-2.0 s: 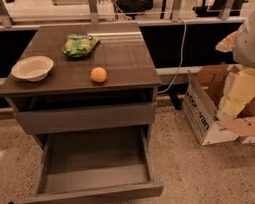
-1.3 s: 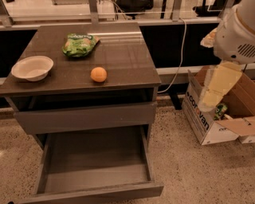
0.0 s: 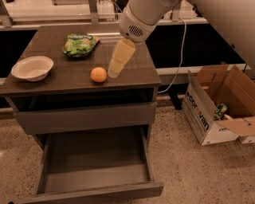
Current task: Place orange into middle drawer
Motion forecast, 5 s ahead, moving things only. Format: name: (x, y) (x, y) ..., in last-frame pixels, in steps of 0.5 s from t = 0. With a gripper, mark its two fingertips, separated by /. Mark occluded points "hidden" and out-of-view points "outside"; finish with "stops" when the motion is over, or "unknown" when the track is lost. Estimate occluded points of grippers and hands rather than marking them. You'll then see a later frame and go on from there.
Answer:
orange: (99, 75) (99, 75) (99, 75) (99, 75) (99, 75) (99, 72) (99, 72) (99, 70) (98, 68) (101, 68) (104, 67)
robot gripper with yellow fingers: (112, 76)/(121, 25) (109, 76)/(120, 28) (100, 78)/(114, 37) (90, 80)/(105, 45) (85, 86)/(101, 55) (85, 86)/(101, 59) (86, 85)/(98, 64) (86, 80)/(96, 63) (87, 76)/(94, 63) (90, 75)/(95, 63) (93, 74)/(97, 63)

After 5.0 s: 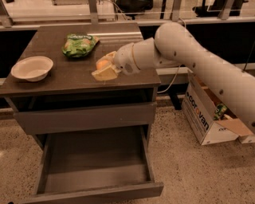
orange: (104, 67) (108, 66) (106, 70) (109, 91) (111, 112) (109, 133) (99, 151) (102, 160) (98, 161) (90, 161) (82, 159)
robot gripper with yellow fingers: (93, 74)/(97, 63) (95, 72)/(99, 61) (93, 76)/(97, 64) (96, 98)/(99, 85) (98, 119)/(101, 106) (97, 139)/(99, 127) (88, 157)/(90, 145) (91, 165)/(93, 155) (88, 167)/(90, 157) (80, 166)/(83, 156) (72, 165)/(75, 155)

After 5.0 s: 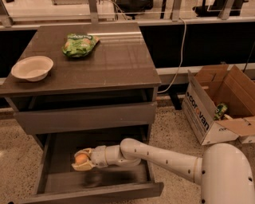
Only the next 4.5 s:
orange: (82, 159) (78, 157) (78, 155) (79, 155) (80, 156) (80, 156) (79, 157) (79, 159) stops
robot gripper with yellow fingers: (72, 165)/(75, 155) (69, 162)/(72, 153) (69, 160)/(72, 151) (71, 160)/(74, 151) (73, 162)/(74, 153) (72, 162)/(74, 153) (71, 163)/(73, 152) (72, 169)/(76, 146) (73, 173)/(79, 142) (75, 175)/(81, 139)

